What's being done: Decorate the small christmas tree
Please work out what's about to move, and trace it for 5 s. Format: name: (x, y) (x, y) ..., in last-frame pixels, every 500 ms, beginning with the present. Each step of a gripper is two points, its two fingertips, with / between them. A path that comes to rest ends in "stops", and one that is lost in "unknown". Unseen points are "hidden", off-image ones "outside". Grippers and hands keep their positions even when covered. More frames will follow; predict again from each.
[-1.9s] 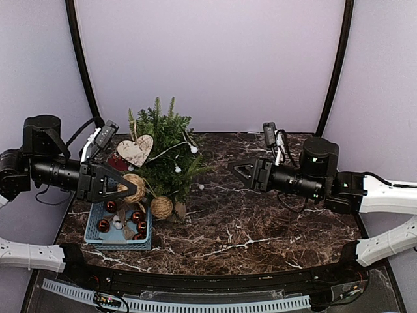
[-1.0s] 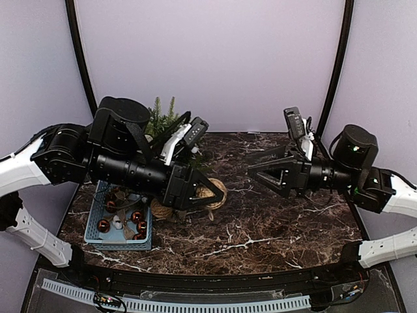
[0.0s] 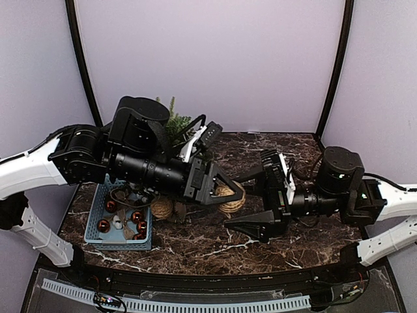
twine ball ornament: (230, 197) (231, 196) (237, 190) (248, 178) (257, 164) (257, 164) (258, 164) (258, 164) (258, 163) (259, 162) (254, 161)
left gripper: (242, 196)/(237, 188) (244, 195)/(237, 187) (242, 188)/(237, 183) (243, 186)/(241, 183) (251, 193)/(250, 190) (251, 192)/(250, 188) (251, 191)/(250, 187) (249, 189)/(248, 185) (240, 184)/(239, 180) (231, 179)/(230, 175) (231, 184)/(230, 181)
right gripper: (224, 224)/(232, 181) (220, 213)/(231, 181) (225, 200)/(235, 177) (237, 184)/(245, 167) (249, 168)/(255, 156) (250, 168)/(255, 156) (250, 168)/(256, 156) (251, 167)/(256, 156) (251, 167)/(256, 155) (251, 166)/(256, 155) (246, 163)/(252, 155)

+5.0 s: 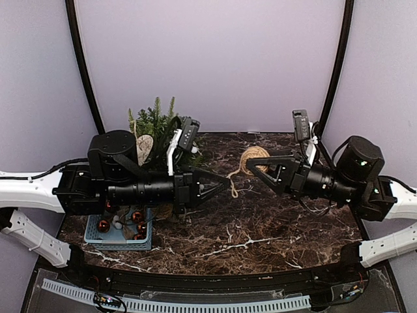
twine ball ornament: (255, 161) (246, 164) (213, 189) (218, 200) (225, 209) (231, 216) (234, 219) (229, 203) (225, 202) (222, 204) (221, 208)
left gripper: (231, 184)/(230, 181) (235, 195)/(234, 192) (234, 195)/(233, 192) (233, 195)/(232, 192) (233, 195)/(232, 193) (234, 197)/(233, 195) (236, 200)/(235, 198) (235, 197)/(235, 195) (232, 194)/(232, 191) (229, 190)/(229, 188) (230, 191)/(229, 188)
right gripper: (246, 163)/(252, 155) (237, 165)/(243, 156) (260, 166)/(261, 160) (247, 186)/(248, 178) (236, 202)/(235, 194) (235, 201)/(234, 195) (237, 198)/(235, 193) (239, 191)/(238, 187) (238, 194)/(237, 187) (237, 198)/(235, 189) (231, 200)/(231, 193)

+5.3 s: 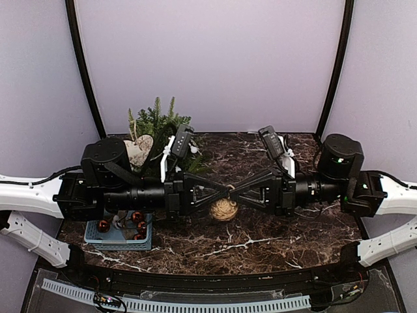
twine ball ornament: (223, 207) (225, 206) (228, 194) (232, 192) (233, 192) (221, 192) (216, 191) (216, 190) stops
left gripper: (230, 191)/(229, 188) (227, 190)/(227, 187) (218, 189)/(218, 187) (216, 193)/(215, 191) (215, 197)/(215, 195) (214, 196)/(213, 193) (213, 195)/(213, 192) stops
right gripper: (230, 196)/(230, 192) (234, 187)/(234, 183) (237, 180)/(237, 177) (232, 180)/(233, 177) (227, 180)/(228, 178) (226, 177)/(227, 175) (225, 175)/(226, 173) (225, 174)/(225, 172) stops

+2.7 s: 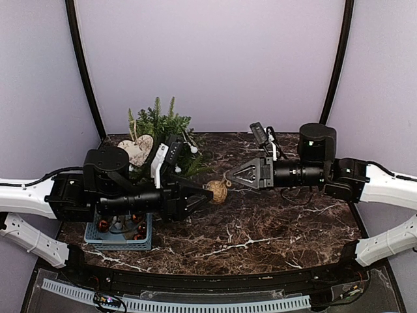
twine ball ornament: (216, 192) (216, 191) (216, 190) (216, 189) (216, 188) (216, 186) (216, 185) (216, 184) stops
right gripper: (225, 176)/(226, 173) (225, 175)/(226, 172) (225, 174)/(225, 171) (224, 173)/(225, 170) (224, 172)/(225, 169) (224, 171)/(224, 168) (223, 170)/(224, 167) (223, 169)/(223, 166) stops

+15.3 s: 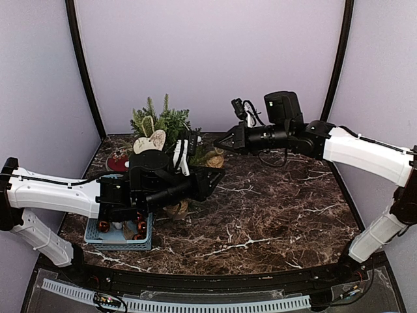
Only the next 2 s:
twine ball ornament: (214, 160) (219, 165) (220, 167) (229, 164) (244, 159)
left gripper: (225, 173)/(224, 170) (225, 172)/(224, 169) (225, 172)/(225, 169) (224, 169)/(223, 167) (222, 164)/(221, 162)
right gripper: (214, 145)/(214, 142) (221, 146)/(221, 144) (224, 147)/(224, 145) (230, 145)/(230, 142) (240, 140)/(241, 138)

